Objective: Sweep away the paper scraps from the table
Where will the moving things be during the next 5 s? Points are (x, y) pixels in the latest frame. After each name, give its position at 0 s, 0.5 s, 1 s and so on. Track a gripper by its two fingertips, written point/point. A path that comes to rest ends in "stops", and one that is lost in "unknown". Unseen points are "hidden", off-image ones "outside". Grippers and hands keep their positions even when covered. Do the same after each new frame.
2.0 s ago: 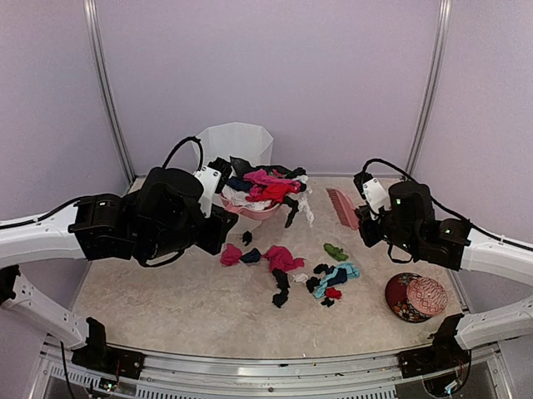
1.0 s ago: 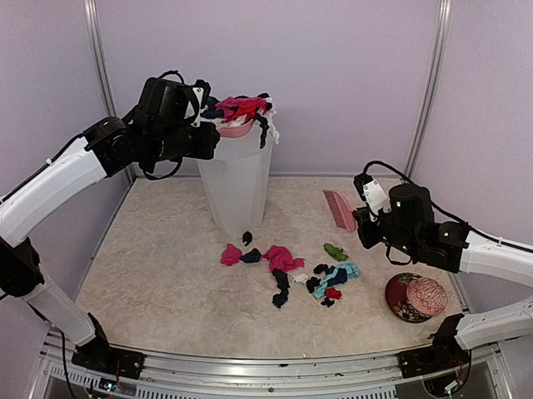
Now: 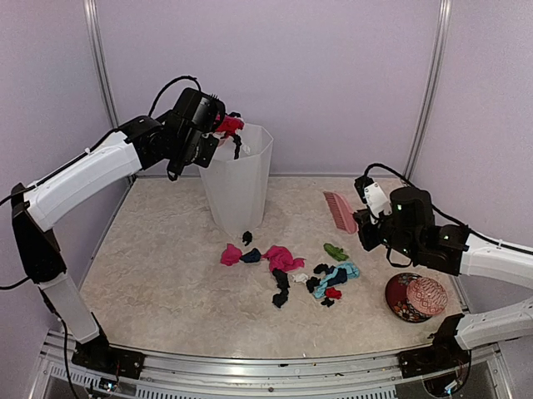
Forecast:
pink dustpan: (213, 130) (201, 120) (199, 112) (203, 99) (210, 94) (211, 82) (197, 80) (184, 118) (177, 156) stops
pink hand brush: (343, 213) (346, 210) (349, 209) (350, 208) (348, 205) (347, 203) (318, 214) (282, 228) (258, 222) (254, 232) (258, 254)
small magenta scrap: (231, 255) (231, 255) (231, 255) (231, 255) (231, 255) (231, 255) (231, 255) (231, 255) (231, 255) (231, 256) (235, 267)
navy scrap: (251, 256) (251, 256) (251, 256) (251, 256) (251, 256) (251, 256) (251, 256) (251, 256) (251, 256) (251, 257) (254, 269)
robot's left gripper: (192, 141)/(200, 144) (191, 136)/(198, 141) (198, 135)/(202, 142) (195, 116)/(198, 124) (201, 113)/(203, 121) (200, 101)/(203, 109) (181, 84)/(191, 89) (156, 149)/(165, 151) (150, 182)/(157, 183) stops
robot's right gripper: (356, 215)/(357, 214) (360, 213)/(361, 212) (362, 215)/(363, 214) (365, 212)/(366, 212) (364, 211)/(365, 210) (365, 209)/(366, 208) (348, 214)/(349, 213) (309, 236)/(309, 234) (275, 225)/(275, 223) (266, 234)/(266, 232) (270, 254)/(270, 253)

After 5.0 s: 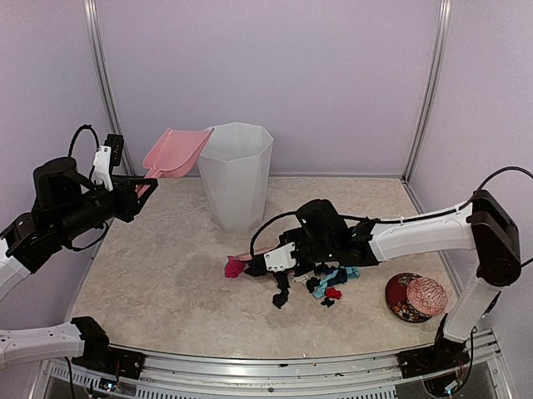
pink dustpan: (175, 155) (174, 156) (168, 154) (163, 151) (163, 151) (175, 156) (214, 191) (250, 254) (259, 303) (265, 308) (277, 296)
pink hand brush: (258, 255) (273, 243) (239, 228) (227, 250) (252, 267) (303, 251) (340, 223) (352, 212) (337, 220) (318, 236) (296, 259)
small magenta scrap: (235, 268) (235, 268) (235, 268) (235, 268) hidden hidden (296, 257) (293, 260) (293, 260) (285, 267) (270, 280)
large magenta scrap: hidden (286, 263) (287, 264) (288, 265) (288, 267) (309, 259) (313, 251) (312, 251) (312, 251) (305, 258) (290, 271)
navy scrap: (254, 269) (261, 279) (261, 279) (262, 279) (265, 279) hidden (297, 271) (297, 272) (297, 272) (288, 280) (269, 295)
small black scrap: hidden (261, 265) (261, 265) (261, 265) hidden hidden (305, 261) (304, 260) (304, 260) (295, 267) (279, 280)
long black scrap: (281, 288) (282, 292) (282, 292) (282, 292) (282, 292) (289, 289) (292, 283) (292, 283) (292, 283) (290, 289) (286, 299)
small white scrap: (300, 278) (300, 278) (300, 278) (300, 278) (300, 278) (309, 274) (313, 271) (313, 271) (313, 271) (307, 276) (294, 287)
green scrap: hidden hidden (336, 252) hidden hidden hidden (336, 252) (336, 252) (336, 252) (327, 260) (310, 275)
robot's left gripper: (148, 180)/(155, 182) (149, 181)/(156, 182) (143, 180)/(149, 180) (139, 178)/(146, 179) (139, 178)/(146, 179) (146, 181)/(152, 182) (181, 209)/(187, 213) (218, 276)/(225, 282) (224, 317)/(231, 323) (237, 315)/(243, 321) (248, 305)/(255, 310)
robot's right gripper: (272, 256)/(272, 254) (297, 239)/(297, 238) (261, 232)/(261, 231) (235, 250)/(236, 249) (269, 260)/(270, 260) (325, 248)/(326, 248) (368, 205)/(369, 205) (361, 208)/(362, 208) (348, 212)/(349, 211) (321, 233)/(322, 232) (302, 253)/(303, 252)

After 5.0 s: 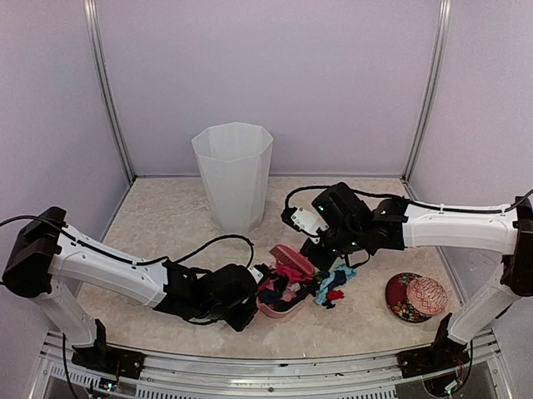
pink dustpan: (277, 295) (278, 295) (278, 297) (279, 297) (280, 294) (275, 281) (267, 255) (264, 214) (263, 148) (251, 127) (246, 110)
pink hand brush: (295, 260) (310, 247) (337, 229) (330, 253) (306, 256) (325, 236) (348, 228) (348, 232) (344, 230) (342, 234) (342, 235)
small magenta scrap: (269, 281) (268, 288) (269, 288) (269, 289) (268, 289) (266, 283) (256, 257) (249, 208) (241, 142) (230, 124) (219, 119)
large magenta scrap: (289, 272) (280, 281) (278, 283) (277, 284) (277, 286) (278, 280) (270, 254) (266, 206) (259, 136) (246, 115) (229, 114)
long black scrap: (286, 299) (284, 301) (284, 303) (284, 304) (285, 304) (290, 299) (285, 275) (283, 224) (274, 151) (249, 124) (231, 122)
small white scrap: (293, 288) (293, 291) (296, 290) (294, 292) (292, 294) (294, 283) (288, 257) (286, 209) (279, 137) hidden hidden
crumpled black scrap: (309, 287) (307, 287) (306, 284) (306, 287) (304, 290) (300, 281) (297, 255) (297, 206) (293, 133) (274, 111) (247, 97)
green scrap: (310, 275) (311, 277) (312, 276) (305, 278) (290, 284) hidden hidden hidden hidden hidden hidden
light blue scrap: (346, 271) (346, 271) (346, 271) (336, 274) (311, 279) (307, 270) stops
navy scrap: (338, 279) (338, 279) (338, 279) (332, 279) (319, 276) (324, 268) (334, 268) stops
robot's left gripper: (248, 305)/(255, 310) (249, 304)/(256, 309) (249, 308)/(255, 313) (252, 307)/(258, 313) (253, 305)/(260, 311) (252, 294)/(259, 300) (242, 272)/(250, 277) (242, 227)/(250, 232) (234, 159)/(242, 161) (227, 144)/(233, 143) (223, 130)/(226, 125)
robot's right gripper: (302, 253)/(303, 252) (313, 245)/(314, 244) (353, 219)/(355, 218) (340, 249)/(341, 248) (312, 254)/(313, 253) (336, 231)/(337, 230) (358, 225)/(359, 225) (359, 228)/(360, 228) (354, 227)/(355, 227) stops

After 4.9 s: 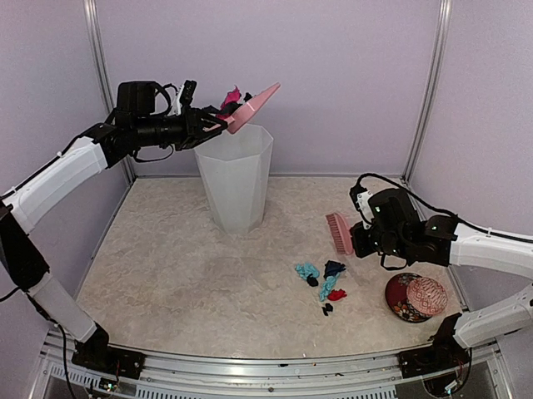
pink dustpan: (247, 111) (243, 109) (249, 109) (244, 97) (237, 88) (255, 142) (273, 200) (280, 252) (281, 305) (288, 307) (293, 302)
pink hand brush: (342, 234) (342, 235) (342, 237) (339, 229) (314, 227) (312, 246) (320, 257) (344, 226) (364, 225) (344, 247) (323, 261)
small magenta scrap: (226, 105) (204, 153) hidden hidden hidden hidden hidden hidden hidden hidden hidden
large magenta scrap: (232, 98) (220, 151) hidden hidden hidden hidden hidden hidden hidden hidden hidden
long black scrap: (228, 109) (237, 154) hidden hidden hidden hidden hidden hidden hidden hidden hidden
light blue scrap: (306, 270) (306, 270) (306, 270) (306, 270) (306, 270) hidden (312, 268) (312, 268) (312, 268) (306, 270) (296, 275)
long light blue scrap: (328, 287) (328, 287) (328, 287) (328, 287) (328, 287) (328, 287) (328, 287) (328, 287) (328, 287) (325, 291) (314, 299)
navy scrap: (334, 268) (334, 268) (334, 268) (334, 268) (334, 268) (334, 268) (334, 268) (334, 268) (334, 268) (325, 273) (311, 283)
robot's left gripper: (222, 130)/(226, 126) (221, 132)/(222, 126) (230, 133)/(228, 126) (228, 124)/(226, 116) (213, 119)/(212, 113) (221, 161)/(225, 159) (238, 214)/(244, 217) (245, 264)/(251, 269) (252, 315)/(257, 323) (257, 317)/(262, 324) (264, 304)/(270, 311)
robot's right gripper: (353, 230)/(354, 230) (353, 231)/(354, 231) (353, 232)/(354, 232) (354, 225)/(356, 225) (332, 222)/(333, 222) (312, 253)/(313, 253) (338, 251)/(339, 251) (361, 220)/(362, 219) (375, 220)/(376, 220) (353, 246)/(354, 245) (324, 262)/(325, 261)

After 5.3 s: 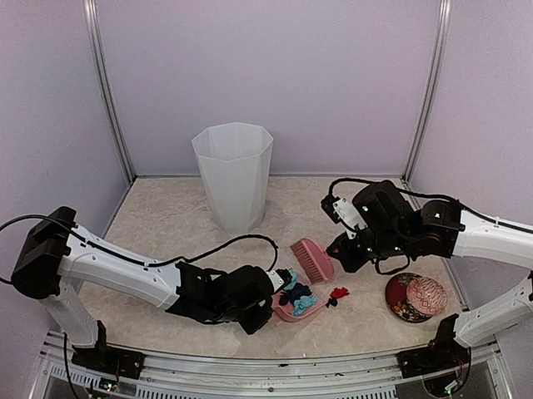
pink dustpan: (295, 301) (289, 309) (295, 317) (299, 314) (293, 306) (287, 286) (288, 249) (280, 187) (267, 120) (252, 116) (247, 116)
pink hand brush: (315, 260) (357, 252) (343, 275) (321, 286) (322, 280) (338, 263) (349, 252) (339, 253) (325, 254) (327, 247) (325, 248)
light blue scrap: (290, 279) (291, 289) (296, 295) (293, 293) (284, 290) (277, 274) (274, 239) (264, 179) (249, 116) hidden hidden
long light blue scrap: (304, 304) (302, 315) (307, 323) (304, 320) (299, 314) (299, 296) (302, 259) (296, 189) (282, 112) (255, 116) (245, 137)
navy scrap: (298, 292) (299, 302) (303, 310) (296, 308) (287, 305) (287, 289) (287, 253) (278, 188) (263, 118) hidden hidden
red scrap: (339, 293) (339, 293) (327, 297) (308, 302) (299, 298) (296, 277) (296, 238) (285, 174) (269, 105) (250, 115) (248, 137)
tiny black scrap: (331, 303) (331, 303) (325, 305) (313, 310) (306, 306) (305, 285) (306, 245) (297, 177) (281, 104) hidden hidden
robot's left gripper: (264, 305)/(270, 312) (259, 313)/(265, 321) (265, 321)/(270, 329) (269, 319)/(275, 327) (263, 316)/(269, 323) (257, 306)/(263, 312) (257, 274)/(265, 281) (253, 199)/(262, 204) (236, 138)/(244, 140) (222, 134)/(227, 131) (226, 139)/(227, 133)
robot's right gripper: (329, 251)/(330, 251) (367, 243)/(368, 242) (354, 267)/(355, 266) (329, 276)/(330, 275) (335, 267)/(336, 266) (351, 253)/(352, 252) (364, 246)/(365, 246) (347, 253)/(348, 253) (340, 249)/(342, 249) stops

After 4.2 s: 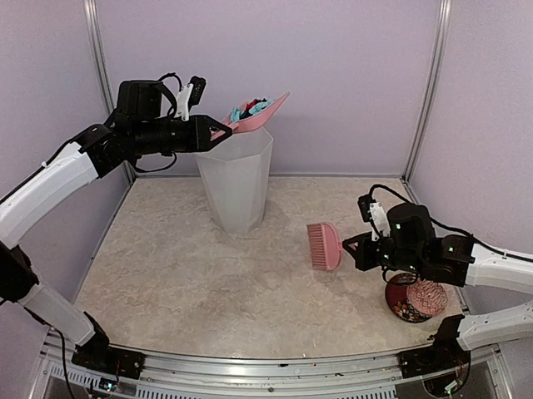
pink dustpan: (255, 116) (249, 116) (244, 116) (239, 101) (234, 99) (237, 113) (232, 87) (233, 105) (259, 205) (270, 257) (271, 265)
pink hand brush: (327, 246) (326, 248) (324, 249) (324, 249) (322, 233) (326, 216) (332, 217) (338, 215) (337, 215) (336, 216) (320, 227)
long light blue scrap: (261, 106) (250, 126) (240, 147) hidden hidden hidden hidden hidden hidden hidden hidden
red scrap: (252, 105) (249, 126) (246, 147) hidden hidden hidden hidden hidden hidden hidden hidden
robot's left gripper: (224, 134)/(231, 133) (222, 132)/(224, 126) (225, 140)/(224, 133) (222, 124)/(218, 116) (227, 129)/(223, 121) (224, 138)/(221, 131) (210, 113)/(210, 107) (193, 130)/(195, 129) (223, 225)/(229, 229) (246, 272)/(252, 277) (247, 273)/(255, 277)
robot's right gripper: (345, 243)/(347, 243) (343, 247)/(344, 247) (344, 247)/(345, 247) (344, 247)/(344, 246) (342, 243)/(343, 242) (350, 209)/(351, 209) (352, 216)/(353, 216) (358, 213)/(359, 213) (355, 215)/(356, 215) (356, 215)/(357, 215) (343, 225)/(344, 225)

